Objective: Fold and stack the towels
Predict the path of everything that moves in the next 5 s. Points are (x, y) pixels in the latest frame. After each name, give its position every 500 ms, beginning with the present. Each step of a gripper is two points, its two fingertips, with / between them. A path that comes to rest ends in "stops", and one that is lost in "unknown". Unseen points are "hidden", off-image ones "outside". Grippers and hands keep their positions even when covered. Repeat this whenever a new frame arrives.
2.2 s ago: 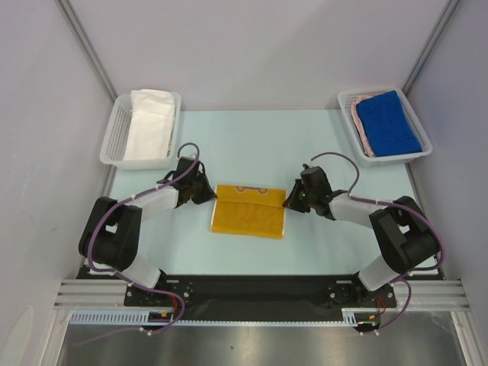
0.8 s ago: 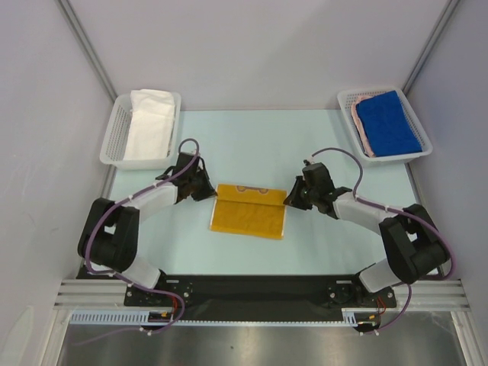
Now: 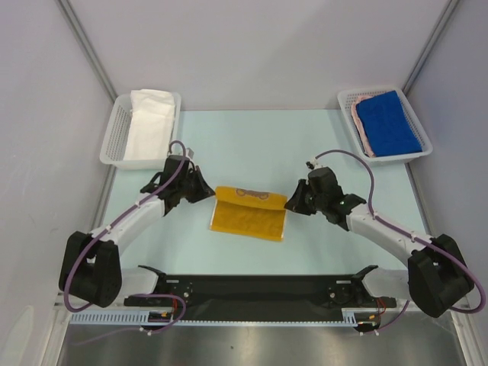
yellow bear towel: (249, 213) (249, 216) (249, 218) (249, 219) (249, 220) stops
robot's left gripper: (214, 193)/(214, 193) (213, 207)/(213, 207) (213, 208)/(213, 208) (211, 214)/(211, 214) (210, 218)/(210, 218) (210, 221)/(210, 221) (210, 224)/(210, 224) (211, 224)/(211, 224) (211, 226)/(211, 226) (207, 219)/(213, 217) (223, 204)/(229, 203)
robot's right gripper: (286, 206)/(286, 206) (284, 220)/(284, 220) (282, 223)/(282, 223) (283, 227)/(283, 227) (284, 232)/(284, 232) (283, 236)/(283, 236) (282, 240)/(282, 240) (282, 242)/(282, 242) (280, 244)/(280, 244) (280, 244)/(285, 245) (269, 224)/(273, 225)

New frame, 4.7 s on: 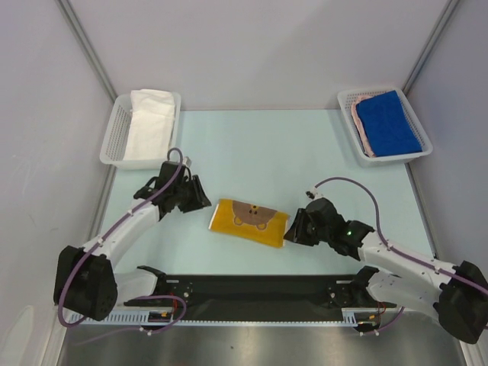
yellow bear towel: (249, 223) (249, 223) (249, 224) (249, 224) (249, 224) (249, 223) (249, 223) (249, 223) (248, 222) (266, 219) (305, 215)
robot's left gripper: (202, 206)/(210, 204) (229, 225)/(235, 223) (227, 232)/(233, 230) (236, 206)/(242, 205) (227, 207)/(233, 205) (225, 202)/(231, 199) (222, 197)/(230, 193) (221, 184)/(230, 181) (217, 206)/(226, 206) (213, 212)/(222, 212) (214, 213)/(223, 213)
robot's right gripper: (285, 237)/(290, 238) (260, 230)/(263, 231) (270, 244)/(272, 245) (252, 210)/(254, 211) (258, 216)/(259, 217) (270, 221)/(271, 221) (285, 220)/(286, 221) (289, 224)/(301, 228) (276, 225)/(289, 228) (279, 225)/(279, 225) (338, 219)/(338, 219)

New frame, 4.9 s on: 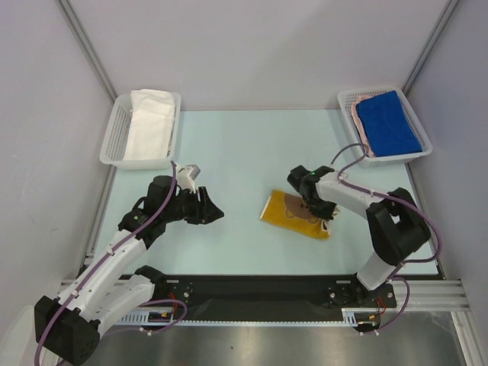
yellow bear towel: (297, 214) (356, 221) (370, 232) (371, 233) (371, 233) (371, 233) (371, 233) (371, 233) (373, 238) (377, 239) (384, 238)
robot's right gripper: (329, 218)/(329, 218) (386, 233)/(386, 233) (388, 228)/(404, 249) (363, 199)/(378, 217) (343, 186)/(355, 200) (344, 190)/(355, 203) (341, 198)/(351, 209) (343, 204)/(350, 212) (347, 210)/(355, 219) (353, 216)/(354, 217) (369, 213)/(369, 213)

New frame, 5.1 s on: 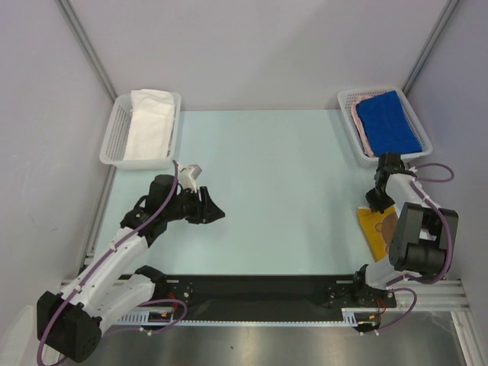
yellow bear towel: (387, 236) (395, 214) (402, 192) (406, 161) (402, 141) (395, 130) (393, 126) stops
robot's left gripper: (215, 213)/(224, 214) (214, 212)/(223, 213) (214, 213)/(223, 213) (215, 214)/(223, 214) (215, 214)/(223, 214) (215, 214)/(223, 214) (214, 214)/(222, 214) (213, 214)/(222, 214) (212, 212)/(221, 212) (191, 169)/(203, 164) (152, 142)/(164, 133)
robot's right gripper: (374, 209)/(374, 209) (391, 180)/(391, 180) (401, 160)/(401, 160) (405, 130)/(405, 130) (398, 112)/(398, 112) (387, 100)/(387, 100) (384, 103)/(384, 103) (380, 95)/(385, 108) (378, 89)/(387, 109) (296, 118)/(316, 129) (272, 166)/(295, 171)

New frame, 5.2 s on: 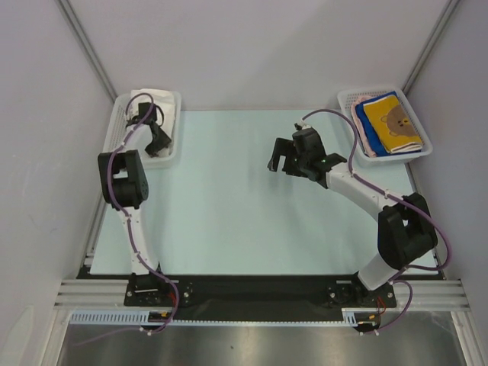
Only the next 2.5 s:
white towel: (151, 124) (152, 124) (155, 124) (173, 122) (235, 153) (236, 185)
robot's left gripper: (157, 155)/(166, 148) (161, 142)/(161, 142) (152, 125)/(152, 125) (186, 77)/(186, 77) (209, 126)/(222, 121) (208, 180)/(216, 177)
robot's right gripper: (270, 165)/(293, 170) (270, 164)/(293, 168) (269, 164)/(292, 168) (269, 164)/(292, 167) (277, 156)/(301, 161) (267, 192)/(283, 194)

